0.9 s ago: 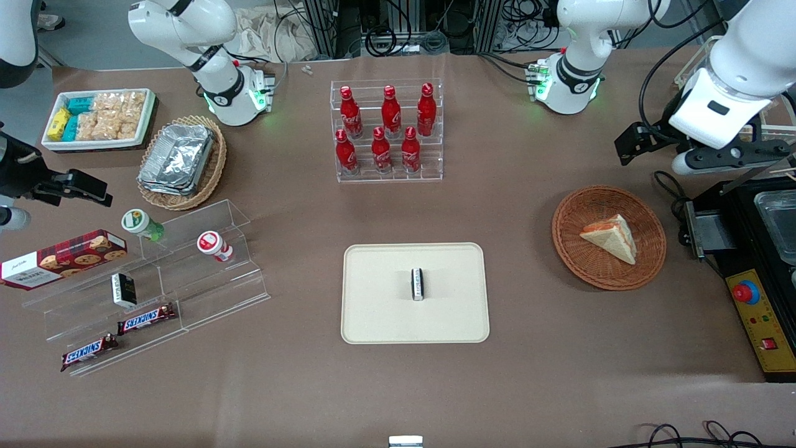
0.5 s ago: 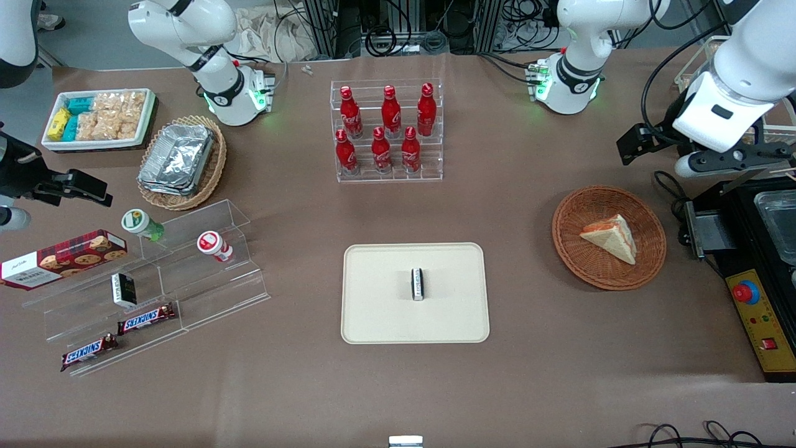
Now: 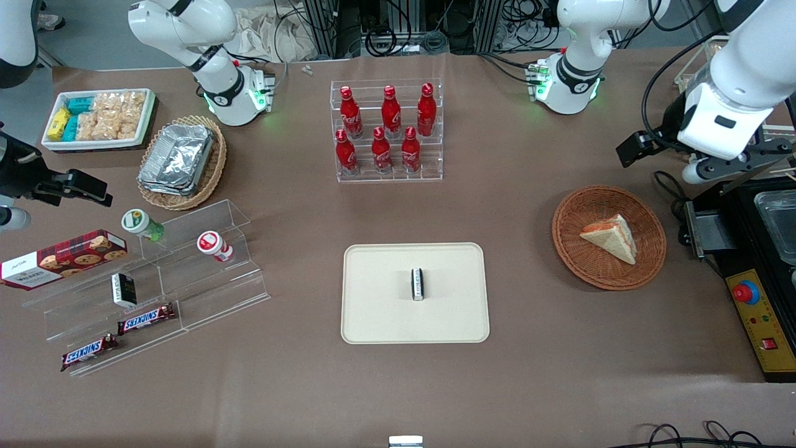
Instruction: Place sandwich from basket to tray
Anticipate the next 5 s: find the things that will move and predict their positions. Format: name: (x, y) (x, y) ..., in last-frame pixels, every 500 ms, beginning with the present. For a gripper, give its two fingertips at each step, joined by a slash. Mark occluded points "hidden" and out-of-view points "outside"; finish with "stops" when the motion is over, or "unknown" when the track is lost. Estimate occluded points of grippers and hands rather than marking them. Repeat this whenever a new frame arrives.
triangular sandwich: (612, 238) (612, 238) (612, 238) (614, 235) (619, 229) (624, 223) (575, 218) (512, 251) (475, 277) (467, 282) (466, 283)
gripper: (623, 165)/(670, 150) (636, 193)/(667, 165) (611, 218)/(632, 192) (612, 239)/(627, 214) (606, 243)/(617, 225) (617, 223)/(625, 215) (576, 198)/(584, 196) (499, 229)/(507, 228) (463, 268)/(470, 269) (461, 274)/(468, 274) (451, 276)/(479, 277)

